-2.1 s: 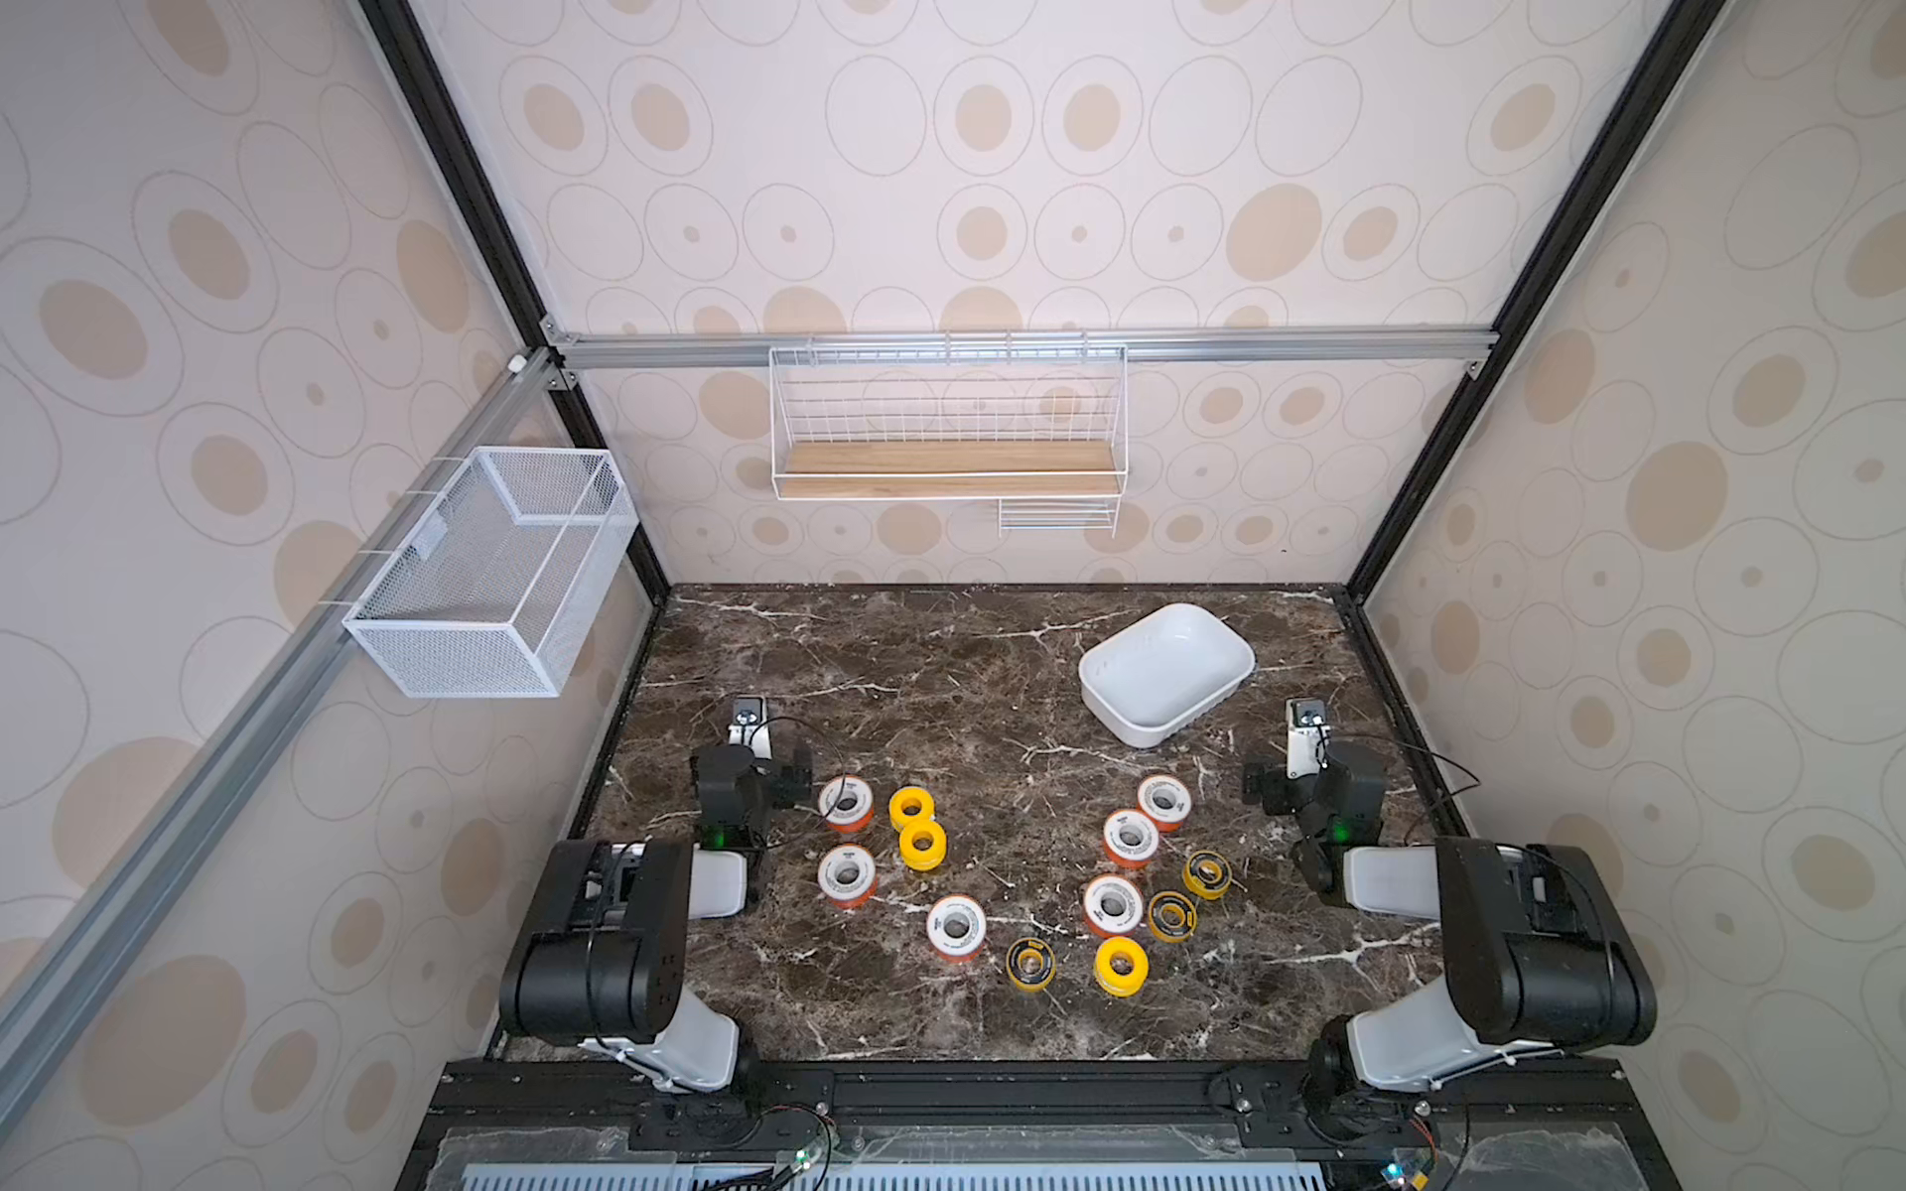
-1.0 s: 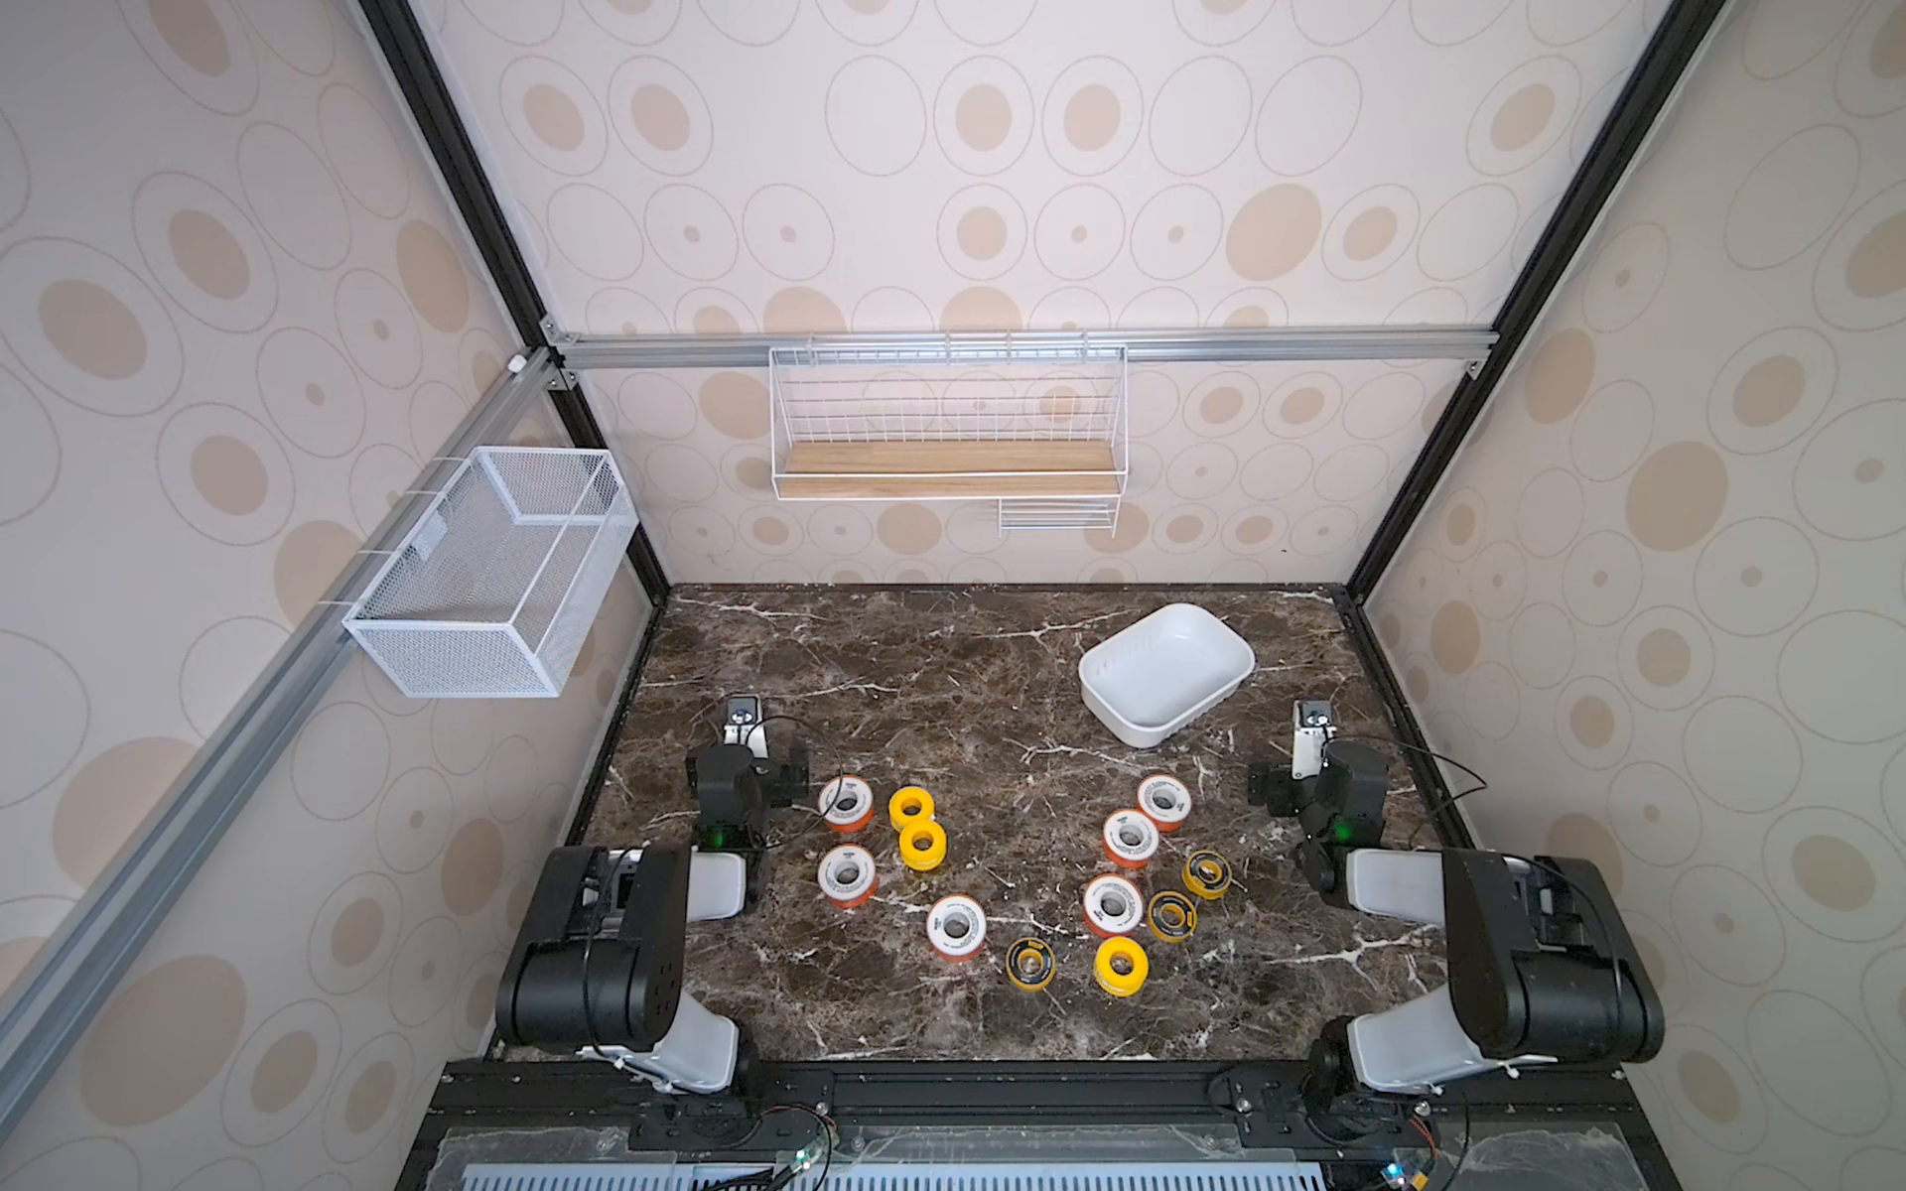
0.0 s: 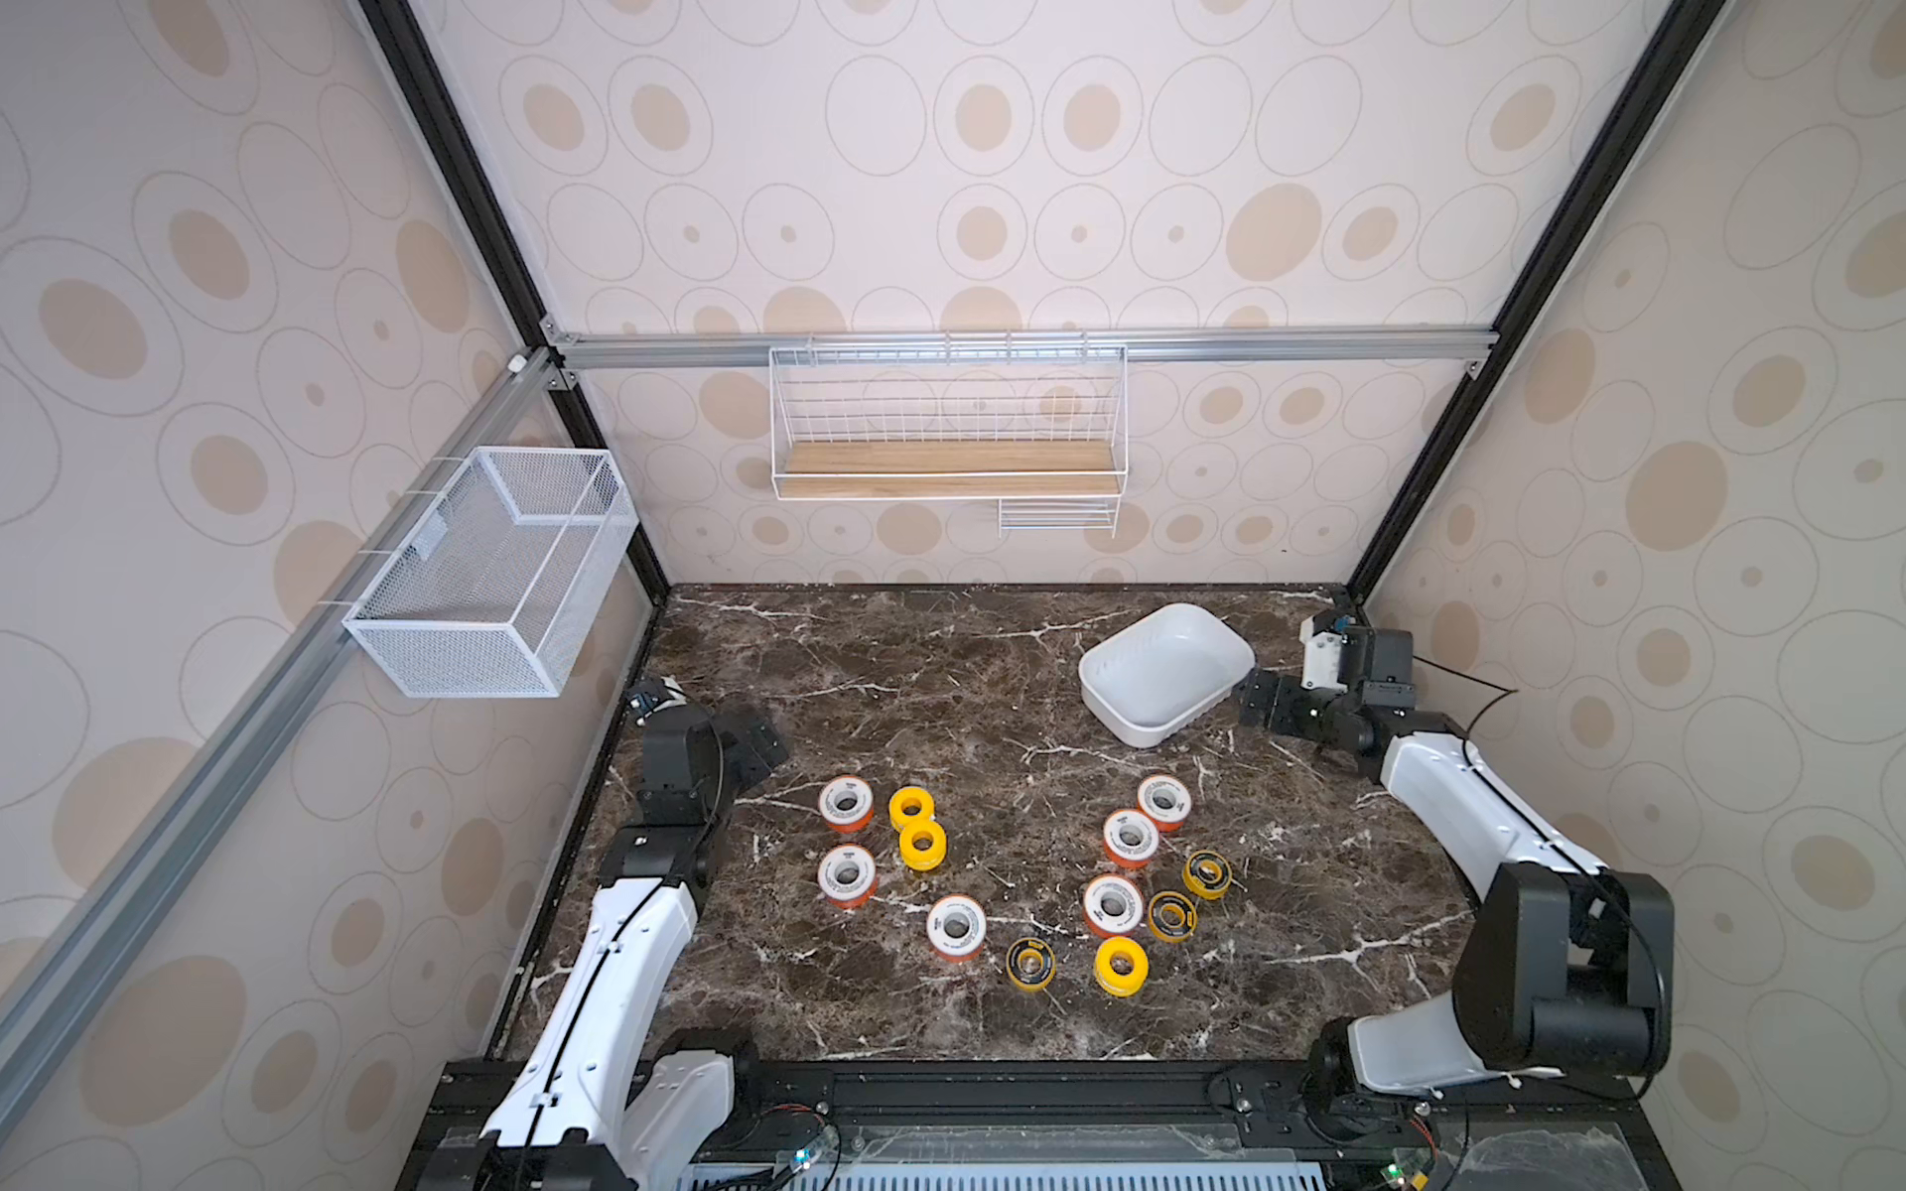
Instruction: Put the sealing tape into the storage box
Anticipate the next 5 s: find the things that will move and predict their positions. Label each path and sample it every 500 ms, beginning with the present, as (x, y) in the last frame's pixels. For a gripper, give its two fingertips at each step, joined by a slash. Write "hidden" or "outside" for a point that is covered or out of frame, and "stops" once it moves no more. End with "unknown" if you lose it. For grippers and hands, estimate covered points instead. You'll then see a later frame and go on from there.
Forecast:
white storage box: (1164, 673) (1164, 673) (1163, 673) (1136, 678) (1097, 706) (1059, 750) (1035, 791) stops
robot's left gripper: (697, 760)/(763, 716) (746, 798)/(816, 764) (745, 797)/(815, 764) (745, 798)/(815, 766) (747, 799)/(817, 766) (747, 799)/(818, 766) (748, 799)/(818, 766) (754, 802)/(821, 771) (788, 812)/(829, 793) (809, 815)/(839, 802) (812, 811)/(839, 802)
robot's right gripper: (1234, 692)/(1302, 707) (1203, 686)/(1241, 701) (1184, 690)/(1220, 703) (1172, 701)/(1191, 708) (1127, 708)/(1139, 711) (1101, 761)/(1113, 761) (1083, 806)/(1094, 804) (1076, 801)/(1106, 795) (1109, 780)/(1141, 776) (1107, 785)/(1140, 781) (1100, 793)/(1132, 789)

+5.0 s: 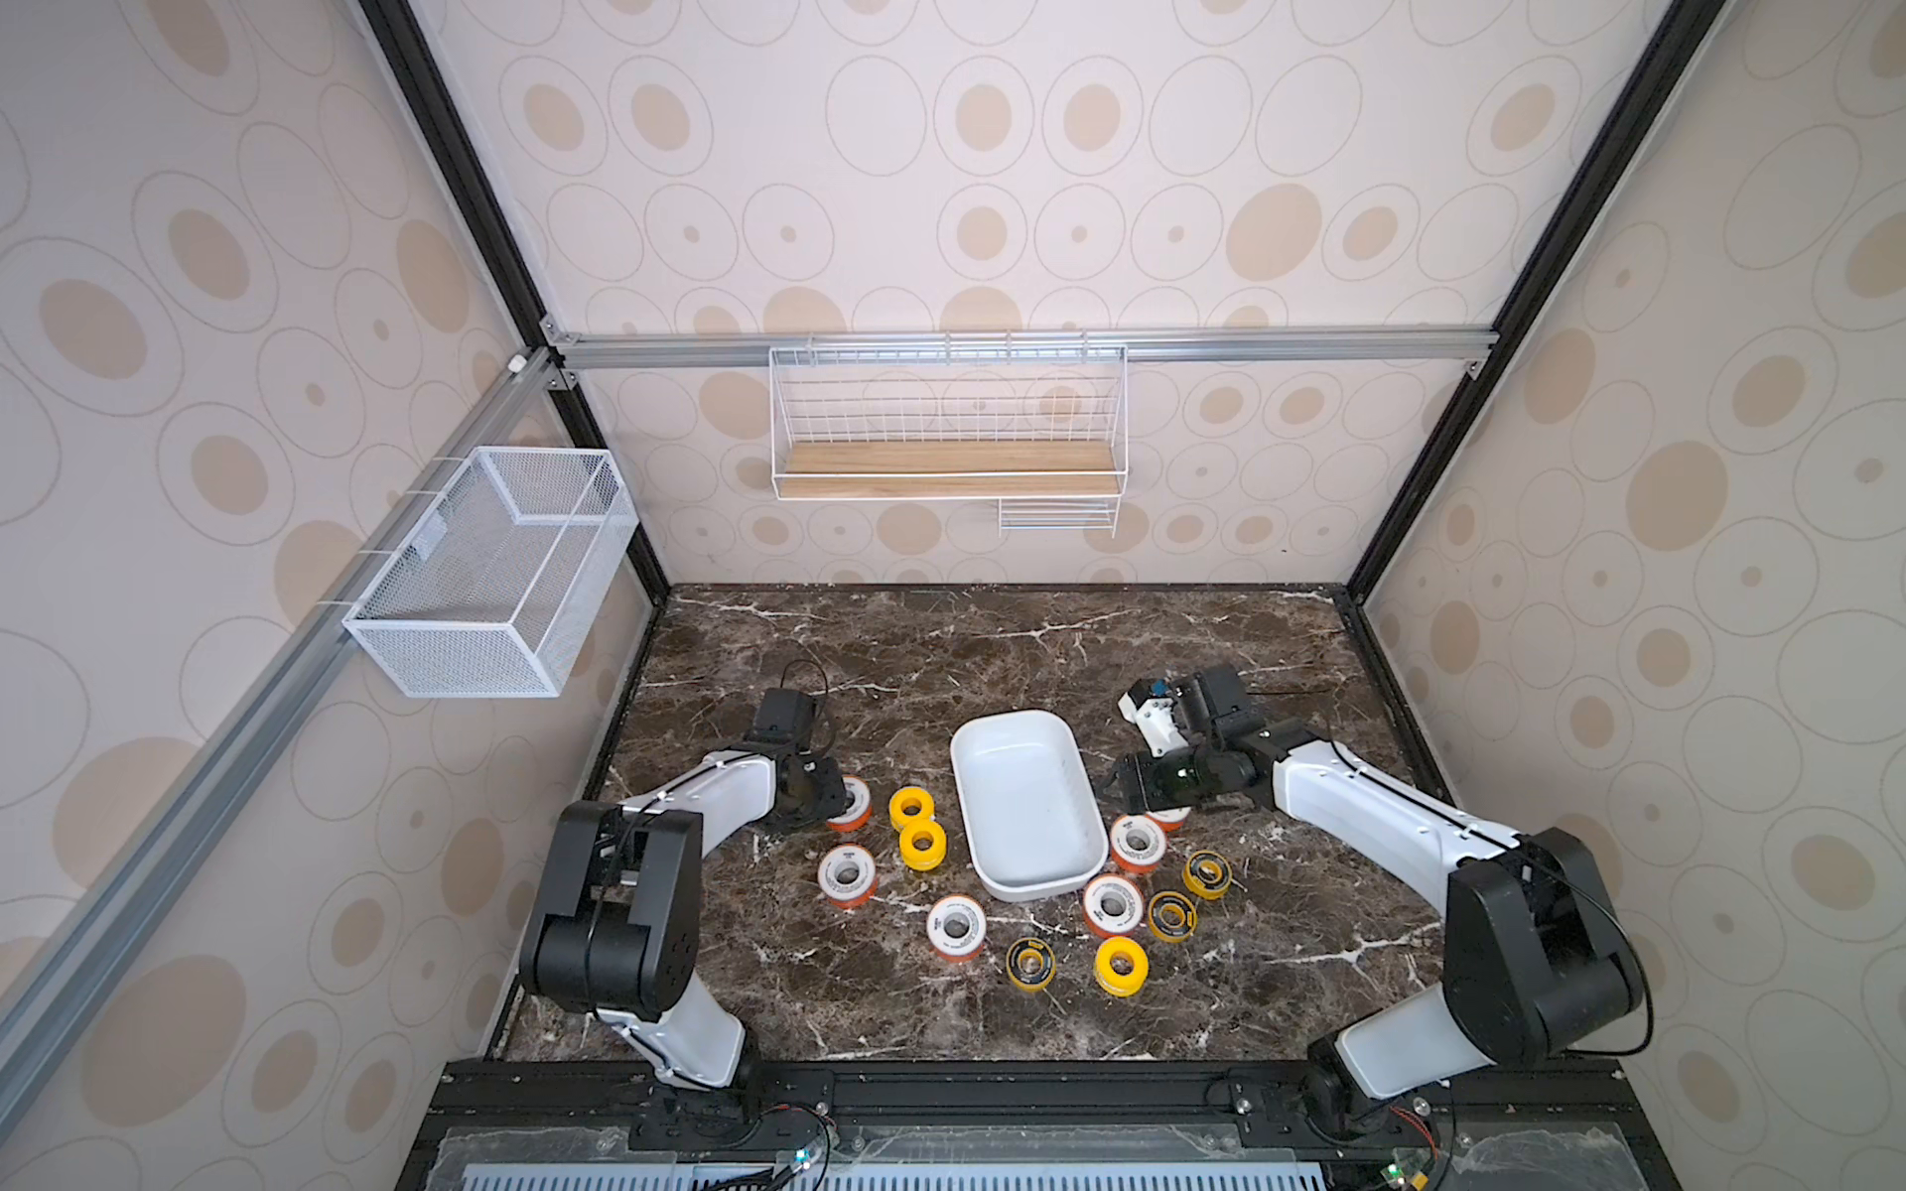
white and orange tape roll: (846, 804) (840, 804) (842, 783) (929, 744) (997, 755) (1015, 760) stops
robot's left gripper: (812, 811)/(839, 802) (814, 806)/(833, 801) (813, 789)/(831, 784) (905, 745)/(923, 744) (979, 751)/(996, 752) (996, 755)/(1012, 756) (1000, 750)/(1020, 752) (996, 743)/(1030, 748) (967, 686)/(1014, 694) (860, 730)/(913, 730) (850, 753)/(903, 752)
robot's right gripper: (1100, 793)/(1132, 789) (1089, 802)/(1119, 800) (1078, 810)/(1103, 809) (1063, 812)/(1081, 811) (1055, 810)/(1073, 810) (1056, 810)/(1074, 810) (1059, 811)/(1078, 811) (1078, 801)/(1104, 799) (1129, 800)/(1161, 794) stops

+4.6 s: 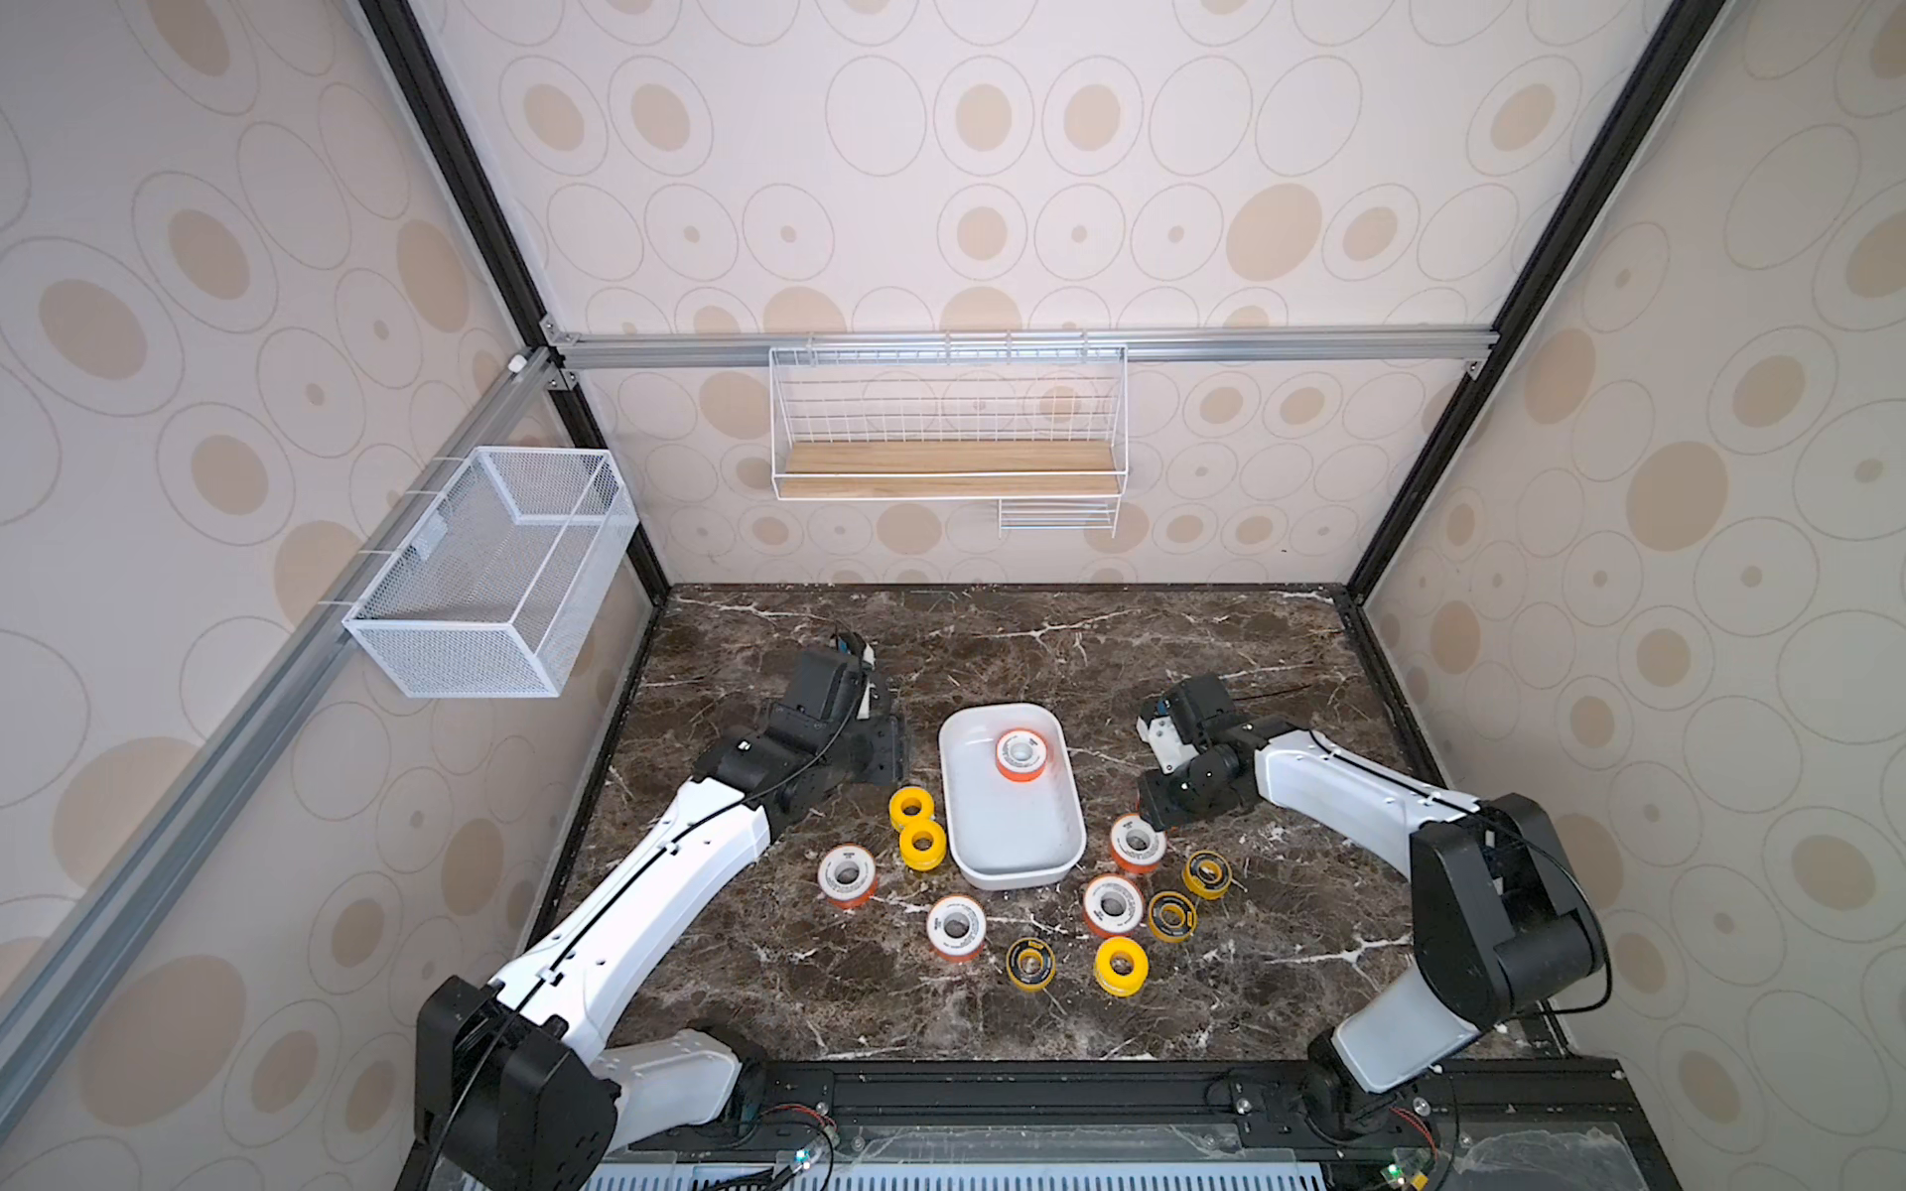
white and orange tape roll: (1164, 804) (1164, 804) (1164, 803) (1161, 796) (1147, 780) (1135, 765) (1083, 771) (1043, 782) (1037, 793) stops
robot's left gripper: (854, 739)/(908, 739) (850, 753)/(903, 753) (849, 754)/(902, 754) (853, 760)/(906, 759) (904, 784)/(943, 781) (932, 796)/(956, 794) (952, 785)/(969, 783) stops
robot's right gripper: (1142, 813)/(1174, 806) (1136, 805)/(1164, 799) (1142, 808)/(1166, 803) (1132, 801)/(1152, 798) (1135, 791)/(1154, 791) (1116, 764)/(1132, 763) (1063, 775)/(1077, 768) (1021, 796)/(1034, 786) (1021, 811)/(1035, 801) (1025, 814)/(1040, 803) (1026, 808)/(1050, 793)

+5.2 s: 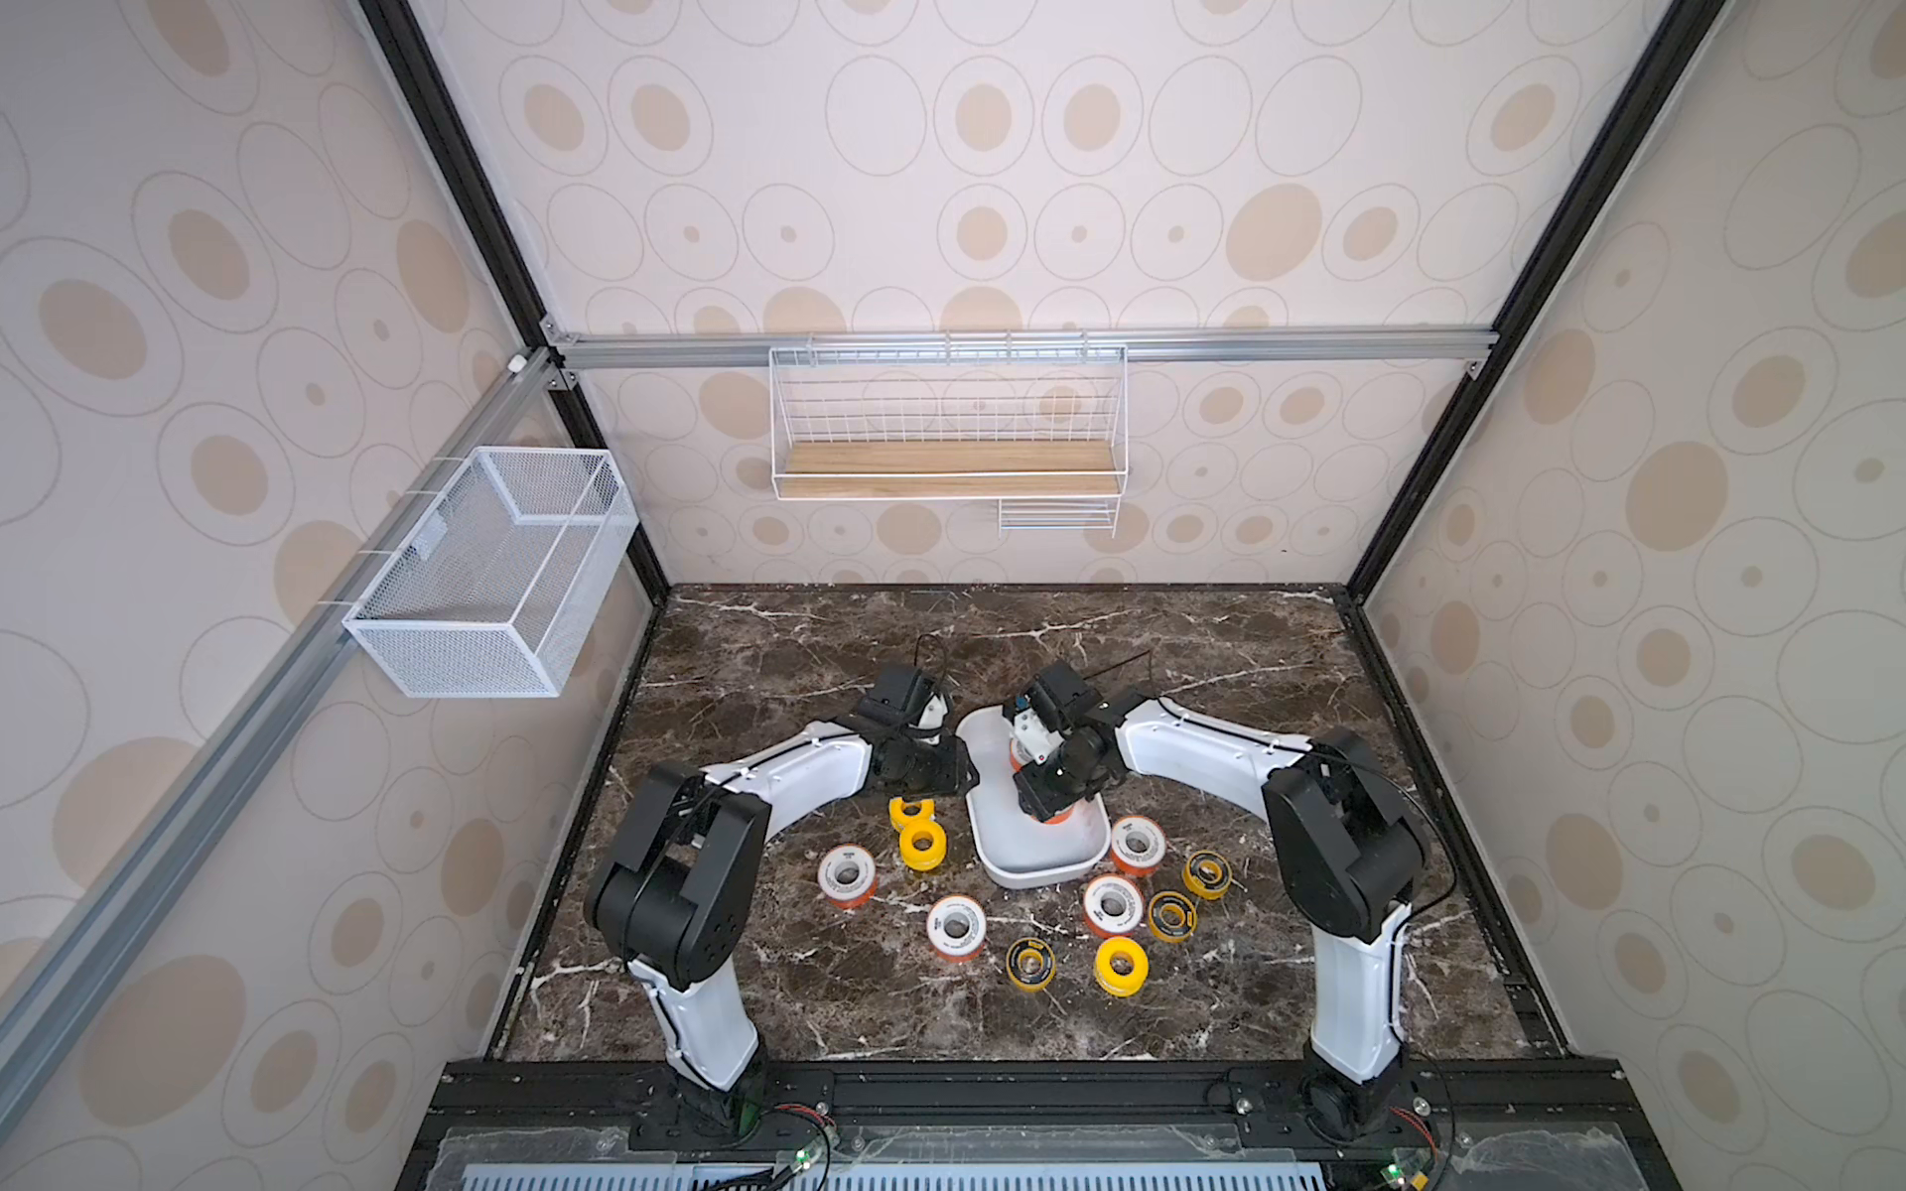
white and orange tape roll: (846, 875) (846, 875) (846, 875) (846, 875) (846, 875) (847, 875) (853, 865) (873, 831) (904, 813) (954, 822) (1004, 831)
robot's left gripper: (950, 783)/(978, 779) (905, 755)/(947, 754) (820, 798)/(870, 795) (784, 862)/(837, 852) (808, 874)/(844, 866) (812, 884)/(842, 878) (825, 868)/(845, 864) (829, 846)/(848, 842) (893, 800)/(913, 799) (954, 804)/(974, 807) (982, 825)/(1001, 829)
robot's right gripper: (1023, 808)/(1052, 790) (1051, 766)/(1085, 752) (1082, 796)/(1116, 786) (1082, 802)/(1115, 791) (1082, 802)/(1115, 792) (1081, 802)/(1115, 792) (1079, 805)/(1111, 795) (1070, 810)/(1099, 802) (1053, 810)/(1078, 805) stops

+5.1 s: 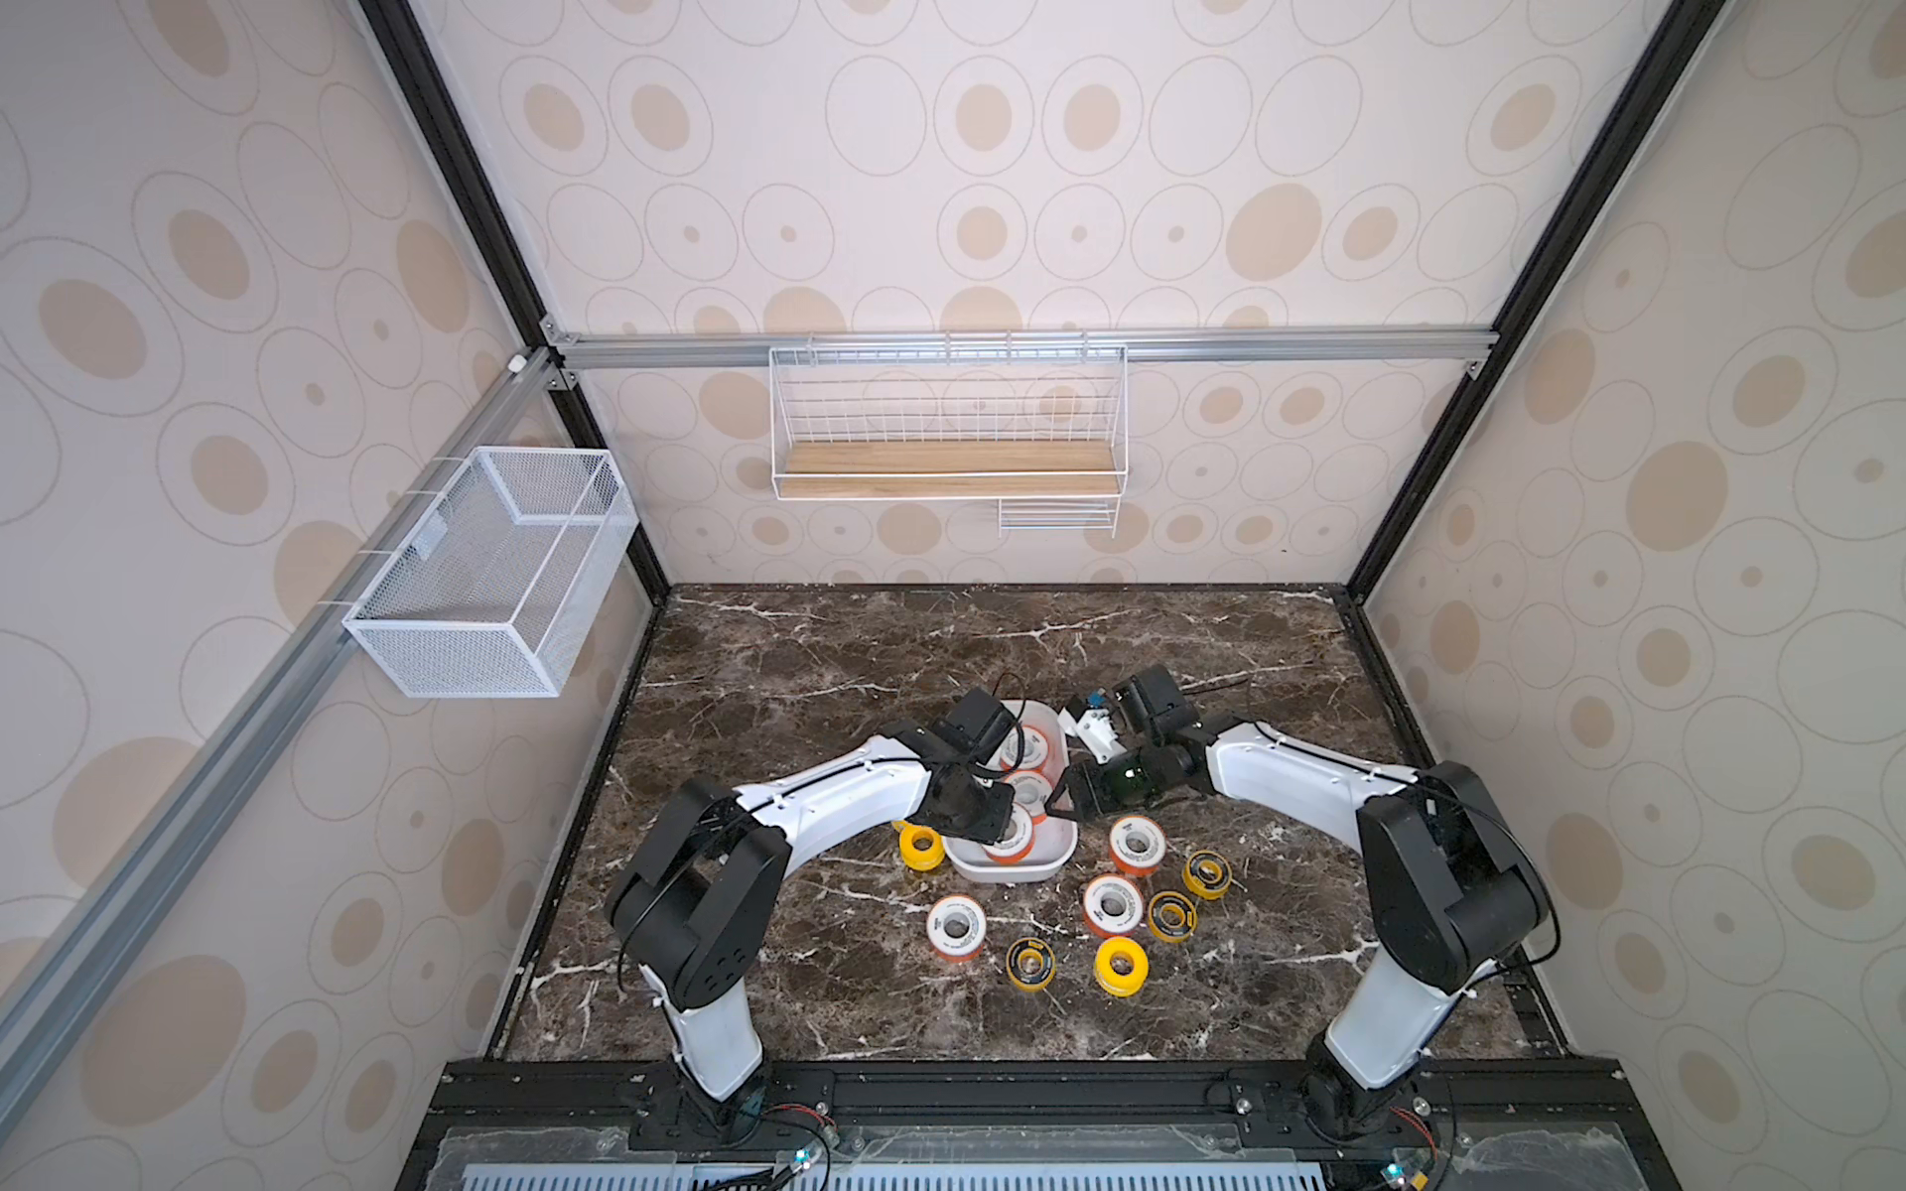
robot's left gripper: (984, 827)/(1002, 831) (999, 840)/(1017, 845) (1006, 844)/(1029, 850) (1008, 844)/(1035, 850) (986, 798)/(1031, 809) (898, 781)/(951, 792) (831, 807)/(888, 811) stops
robot's right gripper: (1046, 810)/(1071, 806) (1046, 810)/(1071, 806) (1046, 811)/(1071, 807) (1046, 811)/(1071, 807) (1070, 786)/(1104, 776) (1114, 807)/(1152, 793) (1143, 846)/(1183, 831) (1175, 857)/(1231, 845) (1181, 876)/(1238, 870) stops

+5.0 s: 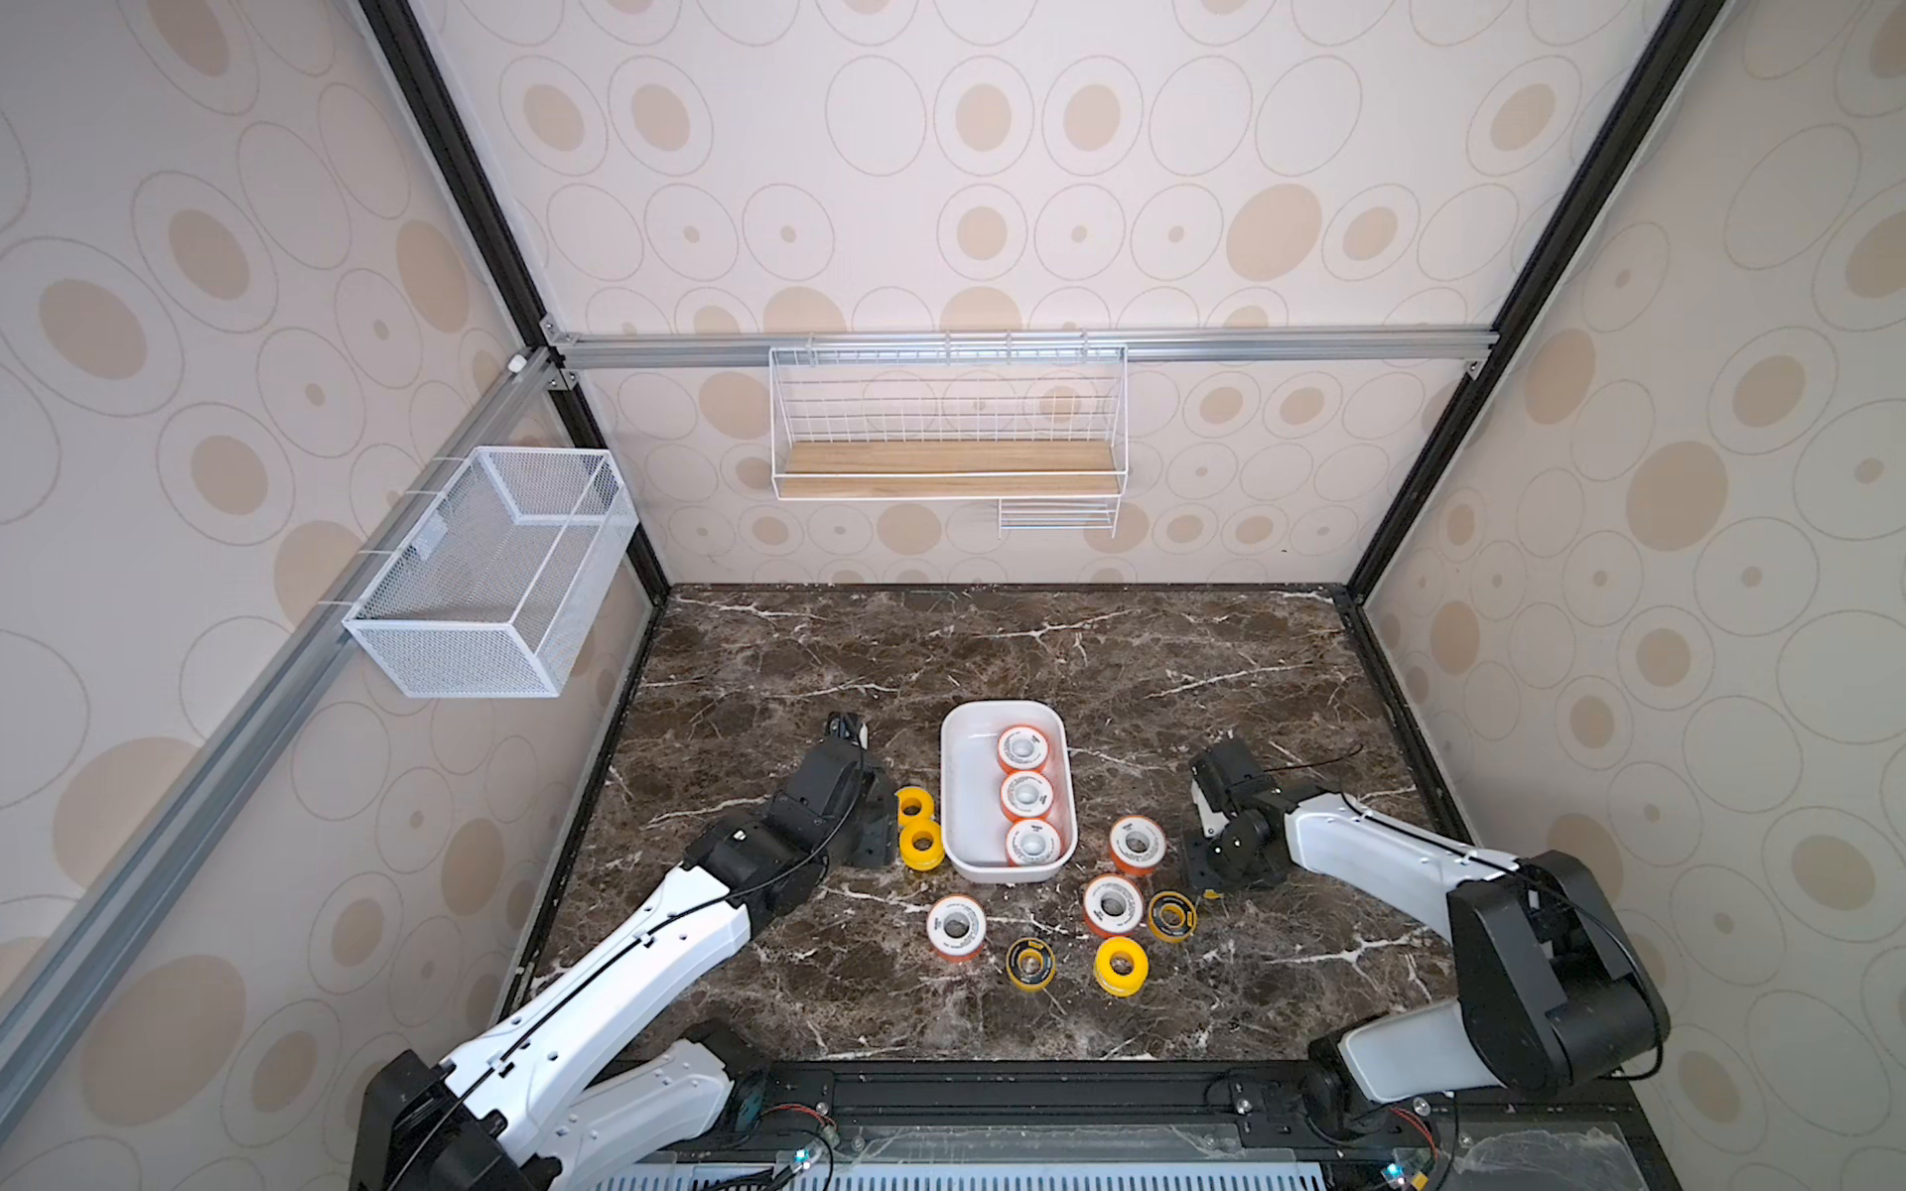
yellow and black tape roll: (1209, 872) (1179, 834) (1096, 765) (1046, 754) (996, 742) (977, 740) stops
robot's left gripper: (831, 809)/(889, 814) (901, 825)/(945, 830) (933, 832)/(955, 835) (941, 829)/(954, 830) (940, 828)/(954, 830) (940, 829)/(954, 830) (940, 829)/(954, 830) (931, 829)/(956, 831) (898, 810)/(937, 815) (912, 853)/(954, 865) (936, 886)/(984, 910)
robot's right gripper: (1187, 878)/(1231, 876) (1164, 839)/(1205, 836) (1083, 775)/(1117, 764) (1005, 757)/(1036, 742) (971, 753)/(1001, 736) (961, 752)/(992, 734) (956, 757)/(989, 736) (953, 756)/(990, 733) (980, 725)/(1018, 701) (1057, 767)/(1096, 751) (1109, 816)/(1151, 804)

